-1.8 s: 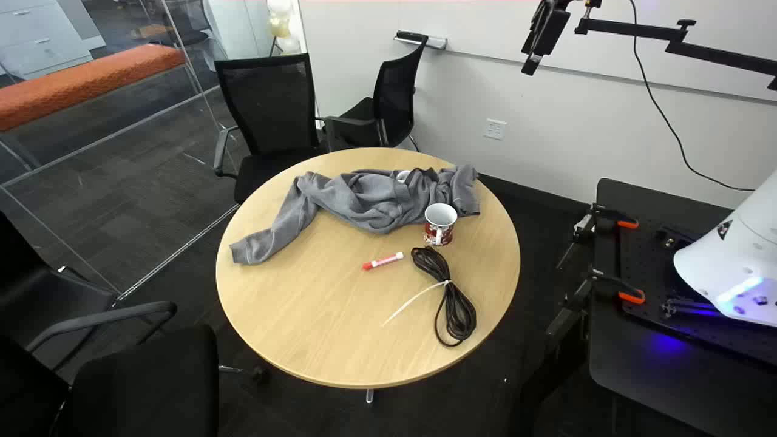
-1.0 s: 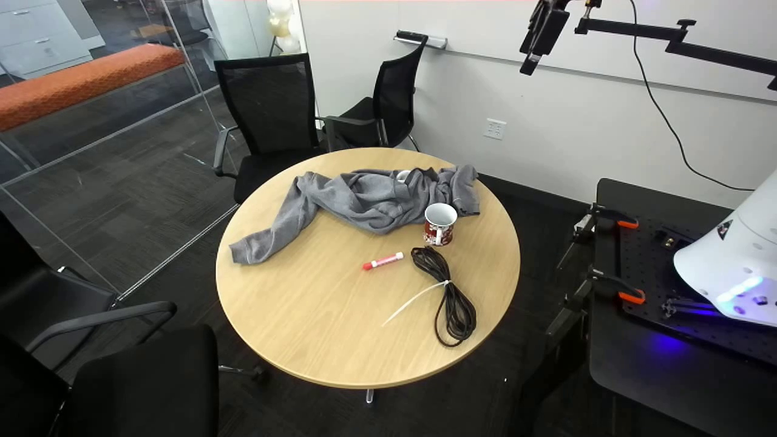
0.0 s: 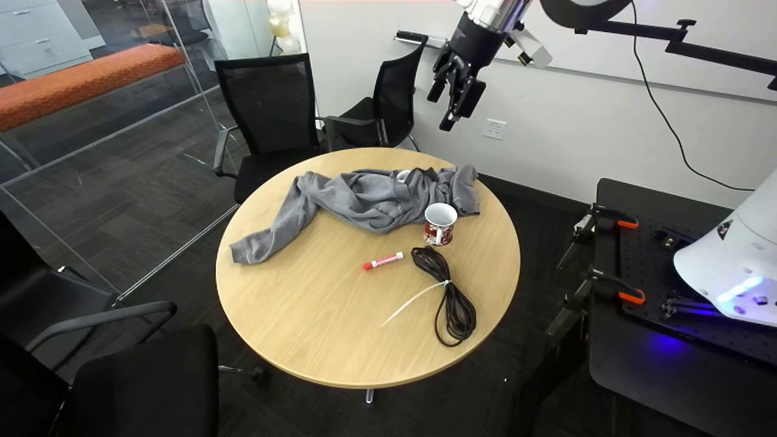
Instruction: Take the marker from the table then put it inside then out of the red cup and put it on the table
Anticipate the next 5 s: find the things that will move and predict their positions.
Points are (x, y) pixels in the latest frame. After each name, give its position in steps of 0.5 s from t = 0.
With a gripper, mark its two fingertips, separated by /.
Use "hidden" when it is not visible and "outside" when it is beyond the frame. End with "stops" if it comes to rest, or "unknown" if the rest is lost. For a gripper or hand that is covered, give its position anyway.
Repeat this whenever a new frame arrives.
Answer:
gripper: (431, 100)/(443, 127) (398, 129)/(413, 155) (387, 159)/(402, 183) (384, 165)/(398, 188) (385, 170)/(399, 193) (378, 196)/(392, 217) (383, 228)/(397, 247) (382, 241)/(395, 261) (381, 243)/(391, 264) stops

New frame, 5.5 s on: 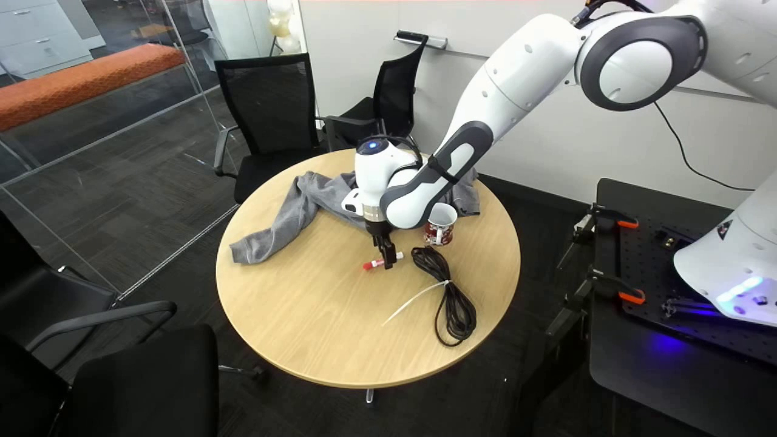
red and white marker: (382, 261) (382, 261) (382, 261) (379, 262) (379, 252) (389, 243) (402, 233) (416, 224) (418, 222) (413, 217) (421, 203)
gripper: (377, 245)/(388, 266) (377, 250)/(385, 267) (378, 258)/(382, 265) (376, 262)/(378, 266) (375, 253)/(376, 257) (383, 245)/(385, 249) (399, 232)/(400, 236) (416, 223)/(416, 228) (415, 221)/(415, 225) (410, 215)/(407, 219) (419, 198)/(415, 202)

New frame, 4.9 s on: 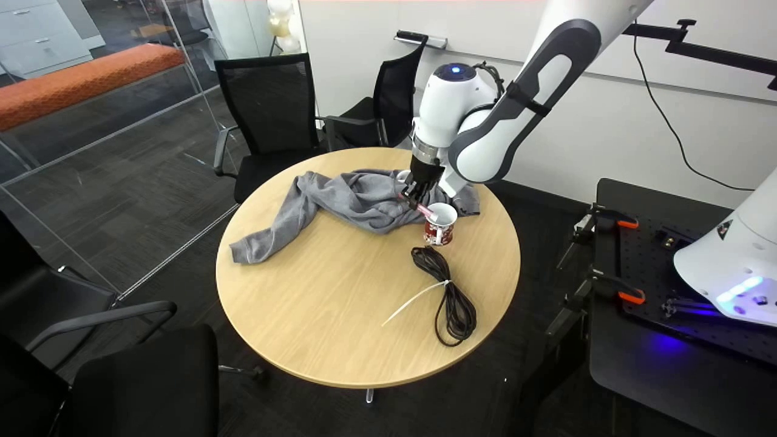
red and white marker: (419, 206) (426, 193) hidden hidden hidden (437, 206) hidden hidden hidden hidden hidden
gripper: (417, 203)/(413, 207) (426, 187)/(420, 190) (429, 185)/(423, 187) (433, 185)/(427, 187) (435, 182)/(429, 183) (442, 182)/(435, 183) (450, 186)/(443, 186) (450, 184)/(444, 184) (447, 184)/(441, 184) (447, 187)/(433, 187) (453, 185)/(423, 185)

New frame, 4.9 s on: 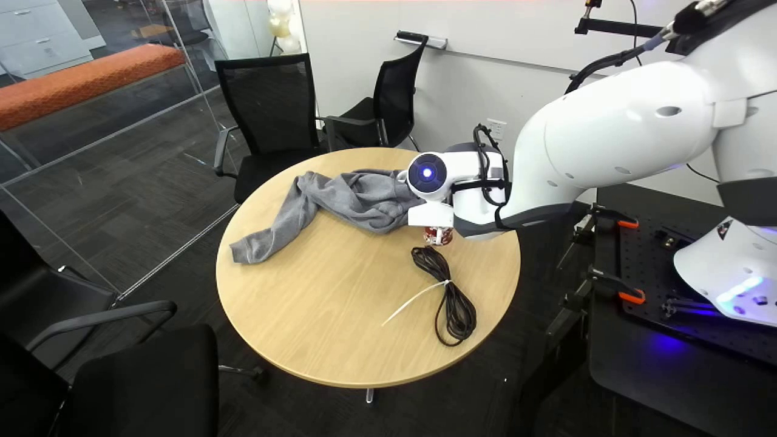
gripper: (451, 187)/(425, 187) (453, 176)/(422, 175) (441, 166)/(410, 168) (436, 159)/(406, 166) (442, 157)/(414, 167) (462, 168)/(437, 179) (479, 177)/(453, 186) (470, 200)/(442, 206) (469, 204)/(441, 209) (472, 199)/(444, 203) (470, 201)/(447, 204)

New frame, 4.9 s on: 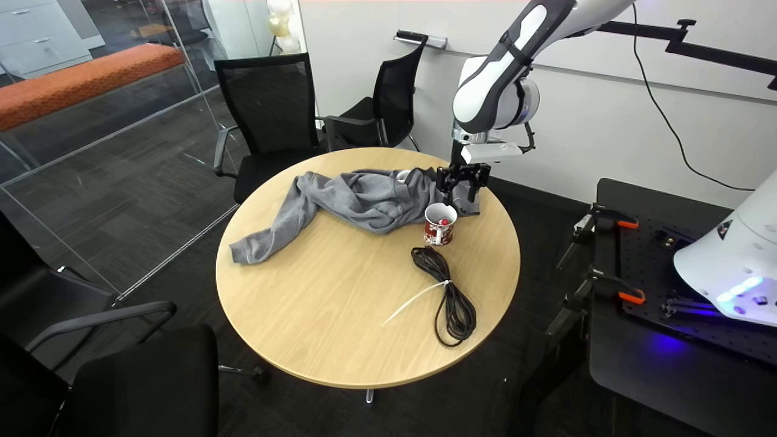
red and white marker: (441, 227) (441, 227) (441, 227) (441, 226) (442, 225) (444, 220) (447, 213) (451, 206) (459, 199) (455, 194) (440, 190)
gripper: (470, 200)/(447, 203) (467, 206)/(445, 209) (461, 212)/(442, 215) (458, 216)/(440, 218) (453, 219)/(439, 221) (447, 221)/(442, 221) (447, 216)/(442, 217) (455, 202)/(449, 203) (471, 192)/(465, 194) (467, 190)/(462, 192) (452, 188)/(447, 191)

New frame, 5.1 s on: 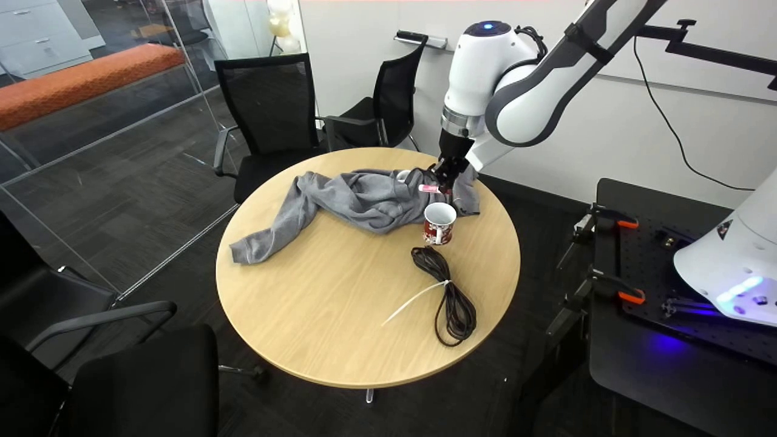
red and white marker: (436, 189) (427, 195) (418, 201) (407, 210) (392, 223) (380, 236) (373, 247) (370, 252) (372, 258) (374, 264) (375, 267)
gripper: (447, 187)/(442, 190) (441, 188)/(436, 192) (438, 190)/(434, 194) (419, 207)/(416, 213) (407, 219)/(403, 225) (393, 233)/(390, 239) (386, 245)/(383, 250) (383, 251)/(380, 256) (384, 256)/(381, 261) (387, 252)/(378, 267) (388, 245)/(373, 270)

